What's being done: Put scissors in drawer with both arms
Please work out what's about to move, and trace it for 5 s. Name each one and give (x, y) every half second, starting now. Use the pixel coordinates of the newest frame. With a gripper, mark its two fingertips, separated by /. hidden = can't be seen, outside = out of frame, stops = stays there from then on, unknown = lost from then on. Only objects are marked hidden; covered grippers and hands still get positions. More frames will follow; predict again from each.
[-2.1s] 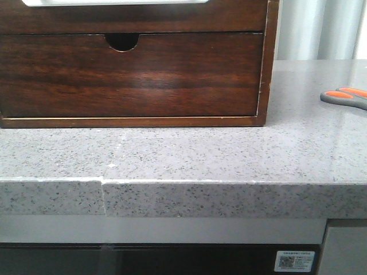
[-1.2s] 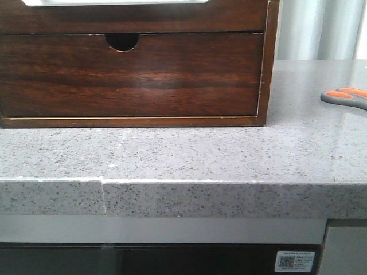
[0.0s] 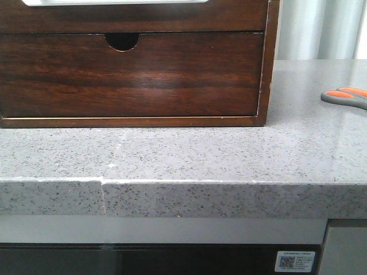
wooden drawer with white handle: (133, 16) (133, 16) (133, 16) (133, 16) (133, 16) (133, 16) (134, 16) (139, 18) (143, 18) (146, 22) (146, 22)
left gripper: outside outside outside outside outside (86, 8)/(73, 1) (82, 4)/(77, 1) (64, 5)/(60, 1) (34, 3)/(32, 0) (37, 7)/(38, 1) outside

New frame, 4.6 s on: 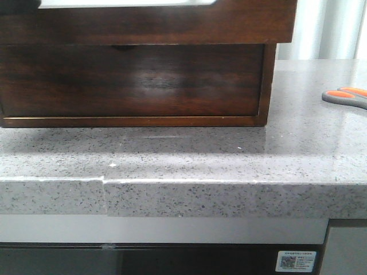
grey and orange scissors: (349, 99) (349, 99) (349, 99) (349, 99) (349, 98) (351, 97) (354, 60) hidden hidden hidden hidden
right gripper: outside outside outside outside (366, 110)/(366, 99) (365, 109)/(366, 102) (366, 70)/(366, 64) outside outside outside outside

